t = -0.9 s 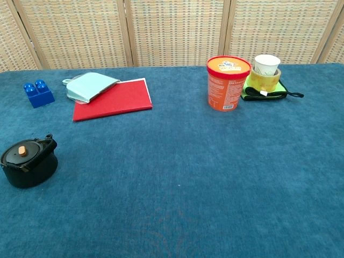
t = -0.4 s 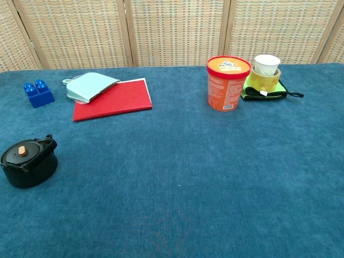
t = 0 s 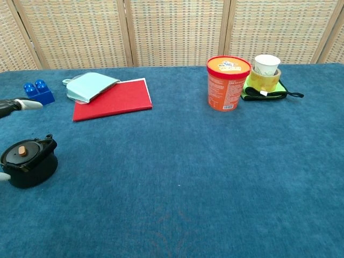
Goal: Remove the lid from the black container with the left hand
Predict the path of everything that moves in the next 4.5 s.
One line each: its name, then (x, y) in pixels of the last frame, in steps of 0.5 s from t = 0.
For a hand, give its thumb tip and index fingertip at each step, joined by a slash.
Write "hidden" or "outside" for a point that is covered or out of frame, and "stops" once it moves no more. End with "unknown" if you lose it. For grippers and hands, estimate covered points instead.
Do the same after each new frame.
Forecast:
black teapot with handle: (30, 162) (36, 157) (41, 153) (42, 152) stops
black lid with wooden knob: (23, 153) (30, 147) (35, 144) (37, 144) (37, 144) (37, 144) (37, 144) (37, 136) (25, 132) (6, 133)
left robot hand: (10, 177)/(42, 106) (41, 162)/(69, 99) (46, 149)/(71, 88) (34, 142)/(53, 102) (27, 140)/(36, 127) (31, 141)/(37, 133) (34, 144)/(40, 137) (34, 136)/(40, 130) (22, 131)/(26, 125) (3, 132)/(8, 126)

